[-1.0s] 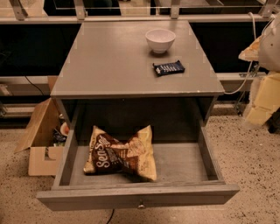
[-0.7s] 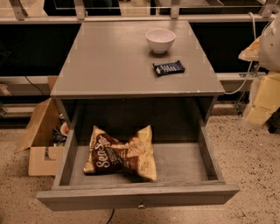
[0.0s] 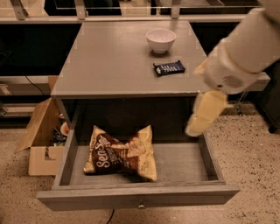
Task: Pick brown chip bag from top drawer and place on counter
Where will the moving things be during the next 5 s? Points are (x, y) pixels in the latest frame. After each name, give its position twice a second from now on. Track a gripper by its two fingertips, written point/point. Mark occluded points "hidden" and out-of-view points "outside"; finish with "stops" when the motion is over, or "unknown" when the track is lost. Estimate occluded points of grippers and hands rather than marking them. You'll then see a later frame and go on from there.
brown chip bag: (121, 154) (121, 154) (121, 154) (121, 154) (121, 154) (122, 154) (122, 154) (122, 152) (124, 145) (112, 130) (120, 119)
robot gripper: (191, 133)/(195, 72) (156, 140)/(166, 84) (139, 142)/(152, 90) (129, 158)/(141, 109) (122, 168)/(133, 124) (121, 169)/(130, 130) (124, 168)/(130, 138) (126, 162)/(129, 150) (128, 153)/(129, 147) (117, 138)/(119, 133) (126, 128)/(128, 123)

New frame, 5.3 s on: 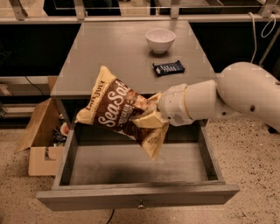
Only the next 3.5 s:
brown chip bag: (125, 112) (121, 106) (119, 88) (109, 65) (101, 56) (94, 55) (88, 53) (90, 54)
robot gripper: (133, 121)/(134, 116) (130, 115)/(131, 110) (127, 97)/(129, 92) (113, 73)/(115, 68) (104, 63)/(106, 58) (97, 60)/(99, 56) (91, 57)/(93, 53) (89, 58)/(97, 40)

